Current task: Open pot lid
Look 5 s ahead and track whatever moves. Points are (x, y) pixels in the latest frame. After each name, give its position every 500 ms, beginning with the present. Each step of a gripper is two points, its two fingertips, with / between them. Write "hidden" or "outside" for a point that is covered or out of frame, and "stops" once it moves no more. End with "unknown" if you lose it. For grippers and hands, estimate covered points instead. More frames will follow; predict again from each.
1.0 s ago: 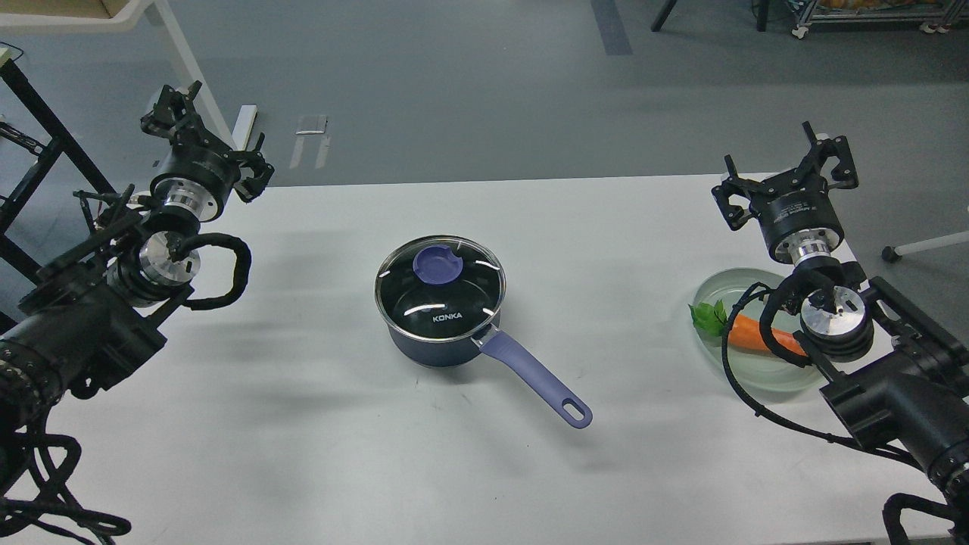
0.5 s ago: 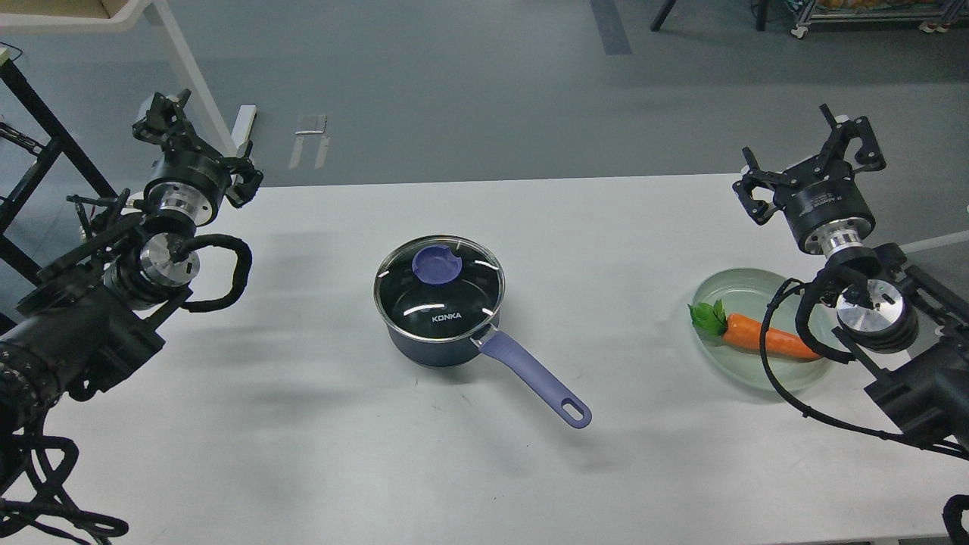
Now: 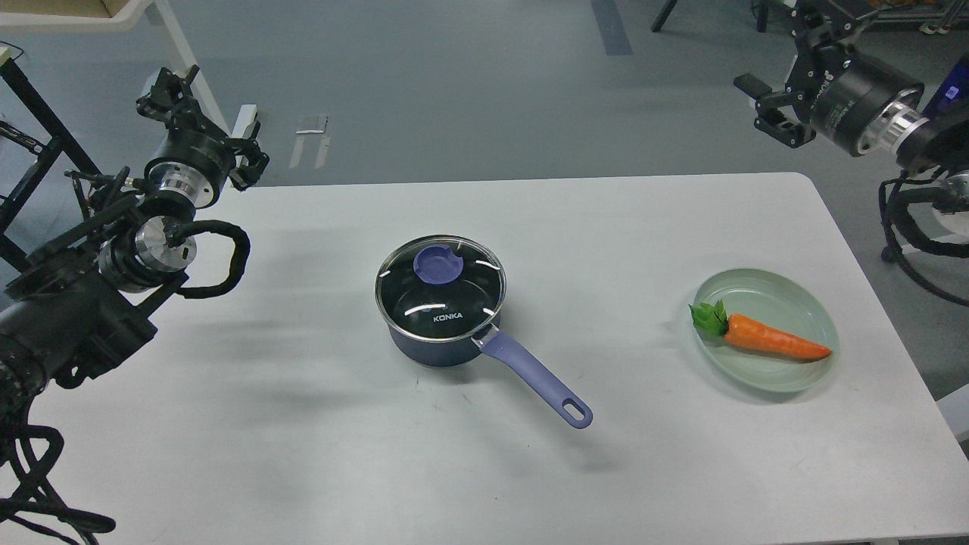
robot's left gripper: (196, 68)/(253, 119) (233, 67)/(275, 126) (214, 59)/(257, 119) (191, 51)/(235, 112) (194, 47)/(240, 109) (234, 32)/(271, 97) (438, 119)/(401, 130) (460, 267)/(425, 222) (469, 287)/(436, 243) (458, 291)/(433, 259) (451, 279)/(436, 260)
robot's right gripper: outside/(737, 69) (611, 113)/(648, 138) (509, 288)/(554, 265) (521, 395)/(549, 367) (518, 400)/(534, 383) (526, 390)/(536, 379) (532, 387)/(539, 379) stops

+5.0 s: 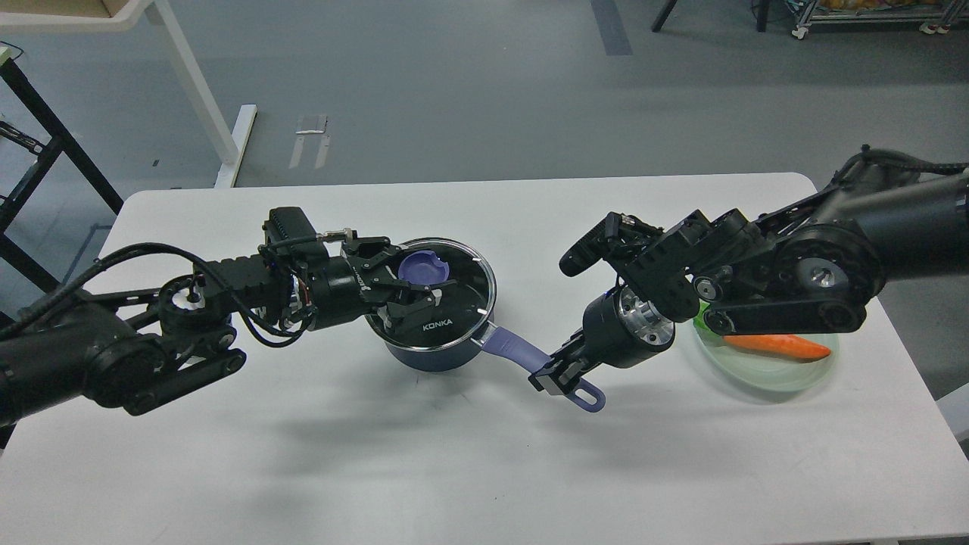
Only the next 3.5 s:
glass lid with purple knob: (431, 294) (264, 265) (221, 309) stops
robot's left gripper: (449, 277)/(434, 258) (279, 254)/(260, 239) (242, 295)/(219, 283) (239, 298)/(190, 276) (197, 157)/(147, 167) (123, 25)/(131, 87) (187, 17)/(229, 81) (196, 53)/(253, 105)
robot's right gripper: (532, 382)/(541, 373) (533, 378)/(542, 369) (531, 380)/(540, 370) (531, 379)/(542, 367) (522, 386)/(555, 354) (498, 237)/(546, 221) (614, 38)/(620, 96) (779, 22)/(713, 78)

